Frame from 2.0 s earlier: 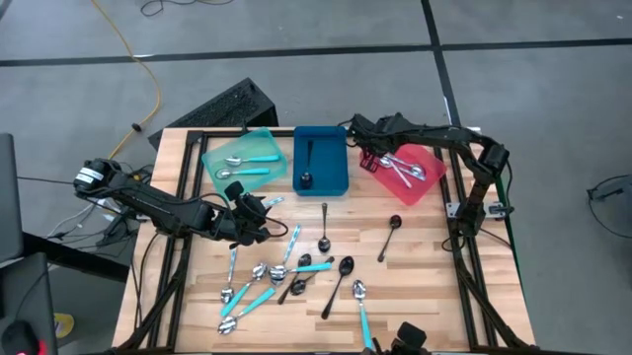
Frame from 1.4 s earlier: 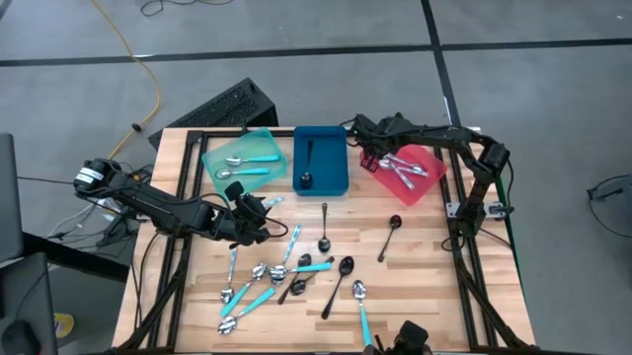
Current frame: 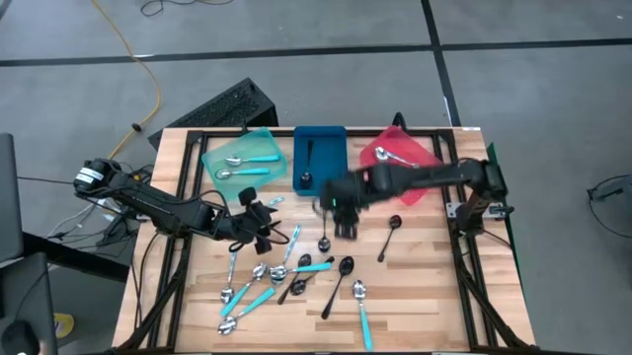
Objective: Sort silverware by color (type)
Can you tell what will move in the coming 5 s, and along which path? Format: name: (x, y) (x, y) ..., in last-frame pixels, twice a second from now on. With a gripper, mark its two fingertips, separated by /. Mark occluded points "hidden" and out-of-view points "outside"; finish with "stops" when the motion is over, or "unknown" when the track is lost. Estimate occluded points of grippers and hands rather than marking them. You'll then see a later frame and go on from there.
robot's left gripper: (277, 211)/(280, 220) (281, 214)/(284, 223) (284, 217)/(286, 226) (285, 224)/(286, 234) (263, 264)/(260, 274) (249, 269)/(247, 278) (245, 268)/(246, 277) (246, 269)/(248, 278) (249, 270)/(251, 280) (250, 275)/(253, 284) (246, 278)/(250, 286)
robot's right gripper: (334, 217)/(336, 205) (336, 273)/(335, 259) (324, 275)/(322, 262) (318, 267)/(317, 254) (318, 266)/(318, 253) (318, 265)/(318, 252) stops

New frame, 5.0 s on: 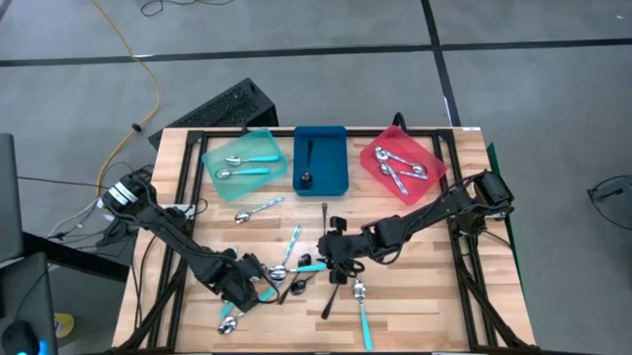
teal-handled spoon: (244, 289) (246, 282) (248, 275) (240, 233) (236, 208) (252, 208) (266, 210) (275, 214) (275, 214) (280, 216) (283, 213)
spoon with patterned handle: (230, 275) hidden hidden (213, 257) stops
robot's left gripper: (246, 278)/(250, 286) (245, 278)/(245, 279) (253, 266)/(253, 266) (248, 221)/(248, 222) (238, 198)/(239, 198) (256, 208)/(256, 209) (270, 208)/(270, 209) (280, 213)/(280, 214) (278, 209)/(278, 210) (286, 216)/(286, 216) (287, 215)/(287, 215)
robot's right gripper: (317, 260)/(317, 248) (316, 259)/(317, 246) (309, 254)/(311, 242) (291, 233)/(293, 220) (283, 212)/(285, 199) (280, 222)/(280, 208) (280, 227)/(279, 208) (278, 224)/(278, 204) (279, 227)/(279, 207) (279, 226)/(279, 206) (280, 217)/(280, 211)

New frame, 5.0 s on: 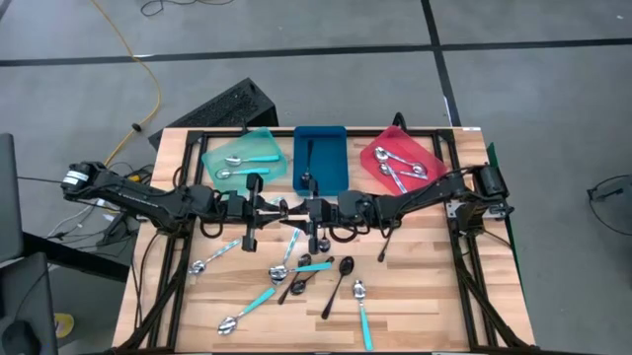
teal-handled spoon: (283, 213) (286, 202) (291, 175) (272, 164) (253, 158) (250, 160) (246, 164) (243, 168) (240, 171) stops
robot's left gripper: (287, 215)/(287, 215) (284, 202)/(284, 214) (262, 190)/(265, 203) (256, 201)/(259, 212) (244, 206)/(248, 216) stops
robot's right gripper: (280, 217)/(280, 211) (280, 211)/(281, 205) (289, 181)/(292, 176) (274, 167)/(277, 162) (255, 162)/(256, 157) (257, 163)/(258, 159) (262, 167)/(263, 162) (262, 165)/(264, 161) (262, 165)/(266, 154) (275, 139)/(279, 124) (345, 181)/(347, 165)

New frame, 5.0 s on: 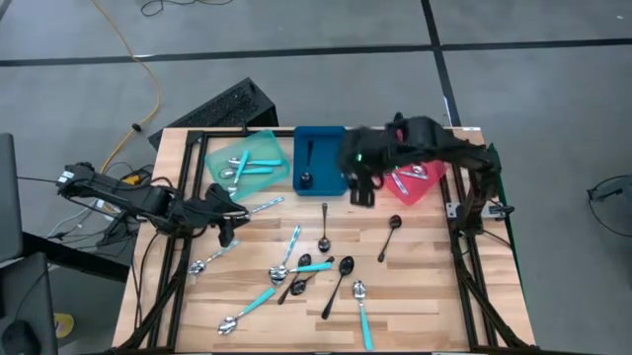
small black spoon: (390, 237) (390, 237) (390, 237) hidden hidden hidden hidden hidden (360, 226) (328, 212) (319, 183)
robot's right gripper: (345, 181)/(347, 165) (372, 232)/(375, 217) (382, 238)/(393, 230) (391, 229)/(405, 228) (387, 232)/(400, 232) (387, 231)/(397, 232) (392, 230)/(393, 230) (384, 227)/(384, 227) (364, 221)/(365, 221) (319, 212)/(320, 211) (314, 180)/(314, 179)

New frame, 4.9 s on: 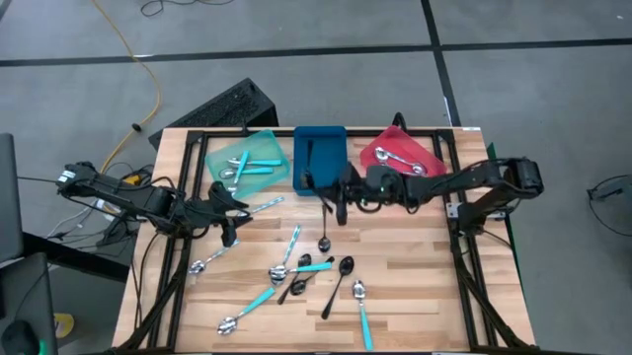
small black spoon: (317, 191) (325, 160) (323, 155) (326, 162) (329, 166) stops
robot's right gripper: (313, 192)/(313, 192) (326, 151)/(326, 150) (321, 146)/(322, 145) (320, 155)/(320, 155) (325, 163)/(326, 163) (324, 163)/(326, 162) (321, 162)/(326, 160) (307, 161)/(312, 158) (310, 169)/(313, 164) (342, 231)/(338, 222) (349, 295)/(342, 285)

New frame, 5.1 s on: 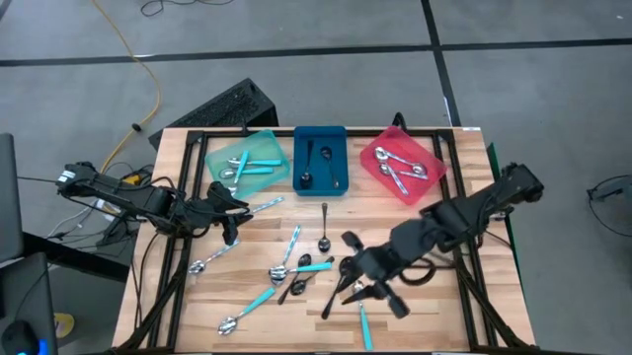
robot's right gripper: (344, 304)/(337, 293) (335, 299)/(330, 289) (335, 296)/(331, 285) (349, 281)/(351, 269) (356, 298)/(356, 283) (346, 289)/(342, 275) (343, 290)/(337, 276) (336, 290)/(328, 278) (336, 291)/(327, 279) (337, 286)/(330, 276) (334, 281)/(333, 278)

